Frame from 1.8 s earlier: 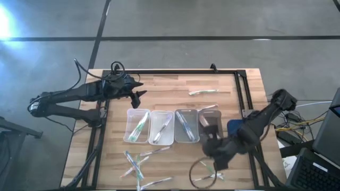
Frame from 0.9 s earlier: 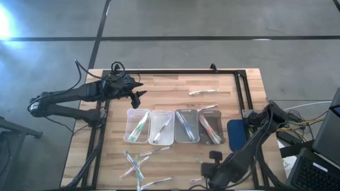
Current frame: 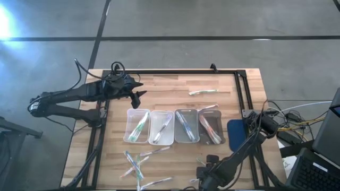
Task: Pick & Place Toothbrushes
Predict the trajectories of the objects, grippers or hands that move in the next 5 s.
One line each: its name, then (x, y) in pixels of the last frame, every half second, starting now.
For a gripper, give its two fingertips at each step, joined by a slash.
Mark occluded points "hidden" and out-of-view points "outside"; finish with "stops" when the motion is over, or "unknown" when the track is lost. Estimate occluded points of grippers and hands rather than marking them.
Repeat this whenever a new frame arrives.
purple wrapped toothbrush: (207, 177) (207, 177) (207, 176) (207, 176) (203, 163) (193, 152) (176, 146) (167, 137) (161, 132) stops
robot's left gripper: (143, 84)/(146, 91) (143, 84)/(146, 91) (143, 84)/(146, 91) (143, 84)/(146, 91) (143, 84)/(147, 91) (150, 94)/(152, 100) (155, 107)/(154, 116) (156, 117)/(154, 126) (169, 123)/(167, 131) (170, 125)/(168, 132) (168, 131)/(168, 133)
robot's right gripper: (208, 181)/(208, 174) (206, 181)/(206, 174) (207, 180)/(207, 178) (209, 180)/(209, 179) (203, 163)/(203, 163) (194, 152)/(194, 152) (177, 146)/(177, 146) (165, 134)/(165, 133) (162, 130)/(163, 130) stops

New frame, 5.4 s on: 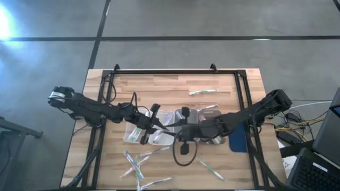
purple wrapped toothbrush: (163, 130) (170, 116) (168, 109) (166, 114) (167, 120) (167, 122) (165, 125) stops
robot's left gripper: (168, 132)/(168, 133) (174, 120)/(174, 121) (166, 112)/(166, 113) (163, 121)/(164, 121) (163, 127)/(163, 127) (160, 131)/(161, 132) (158, 131)/(159, 131) (159, 131)/(160, 131) (158, 133)/(160, 134) (158, 133)/(162, 135) (156, 133)/(161, 137)
robot's right gripper: (165, 130)/(165, 126) (192, 121)/(193, 113) (214, 112)/(215, 106) (220, 108)/(220, 105) (222, 107)/(222, 104) stops

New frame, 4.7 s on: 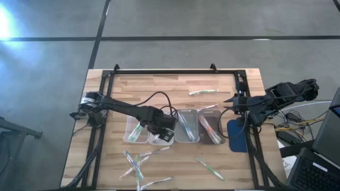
robot's left gripper: (158, 133)/(163, 136) (158, 128)/(163, 132) (159, 113)/(164, 118) (154, 104)/(159, 110) (156, 105)/(160, 112) (155, 102)/(158, 109) (154, 96)/(158, 103) (153, 87)/(158, 93) (155, 86)/(159, 93) stops
robot's right gripper: (224, 107)/(224, 103) (221, 101)/(221, 97) (214, 90)/(214, 87) (210, 84)/(211, 80) (208, 89)/(208, 83) (206, 88)/(207, 83) (206, 90)/(206, 84) (205, 92)/(206, 88) (205, 96)/(205, 92) (205, 94)/(205, 94) (205, 92)/(205, 92)

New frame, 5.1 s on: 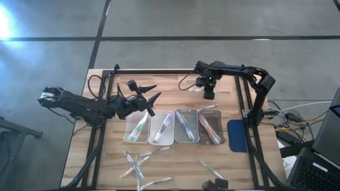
green wrapped toothbrush: (204, 91) (202, 89) (197, 94) (190, 110) (186, 122) (182, 134) (174, 139) (167, 143) (168, 144) (173, 145) (175, 147)
robot's left gripper: (157, 85)/(161, 92) (157, 85)/(161, 92) (157, 86)/(161, 93) (164, 100)/(165, 109) (162, 117)/(163, 125) (166, 126)/(166, 135) (165, 136)/(164, 145) (166, 140)/(165, 149) (166, 139)/(165, 148) (161, 137)/(159, 146) (162, 134)/(162, 141)
robot's right gripper: (206, 92)/(206, 92) (203, 91)/(203, 90) (198, 95)/(198, 95) (190, 113)/(190, 112) (186, 123)/(185, 122) (178, 135)/(178, 134) (172, 140)/(172, 139) (167, 141)/(166, 141) (166, 142)/(166, 141) (177, 152)/(176, 151) (176, 139)/(175, 139)

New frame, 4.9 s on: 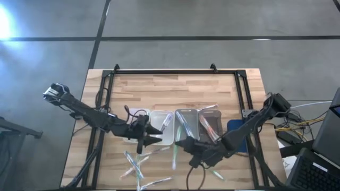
green wrapped toothbrush: (176, 147) (170, 147) (166, 148) (165, 147) (163, 144) (163, 143) (161, 141) (155, 130) (148, 119) (145, 119) (143, 120)
robot's left gripper: (163, 133)/(162, 140) (163, 135)/(162, 140) (164, 144)/(163, 148) (164, 146)/(163, 150) (165, 146)/(164, 149) (165, 147)/(165, 147) (164, 146)/(164, 146) (158, 132)/(158, 132) (151, 120)/(151, 121) (143, 121)/(143, 121) (138, 124)/(139, 125)
robot's right gripper: (176, 144)/(176, 144) (170, 144)/(169, 144) (167, 144)/(166, 145) (165, 142)/(165, 143) (163, 140)/(163, 140) (163, 140)/(163, 140) (166, 137)/(164, 137) (175, 132)/(176, 129) (203, 117)/(204, 113) (216, 112)/(216, 112) (220, 113)/(220, 113)

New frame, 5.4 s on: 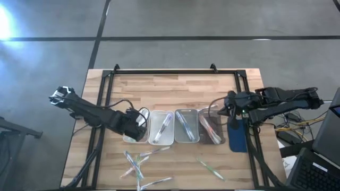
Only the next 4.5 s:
robot's left gripper: (135, 124)/(136, 124) (135, 129)/(136, 129) (137, 125)/(138, 126) (138, 126)/(138, 126) (138, 126)/(139, 127) (139, 126)/(140, 127) (136, 129)/(141, 132) (137, 124)/(142, 127) (138, 124)/(143, 128) (140, 147)/(143, 153)
robot's right gripper: (217, 115)/(217, 114) (217, 110)/(217, 110) (217, 110)/(217, 110) (217, 109)/(217, 109) (217, 110)/(217, 110) (217, 112)/(217, 112) (217, 112)/(217, 112) (217, 112)/(217, 112) (215, 111)/(215, 111) (213, 109)/(213, 109)

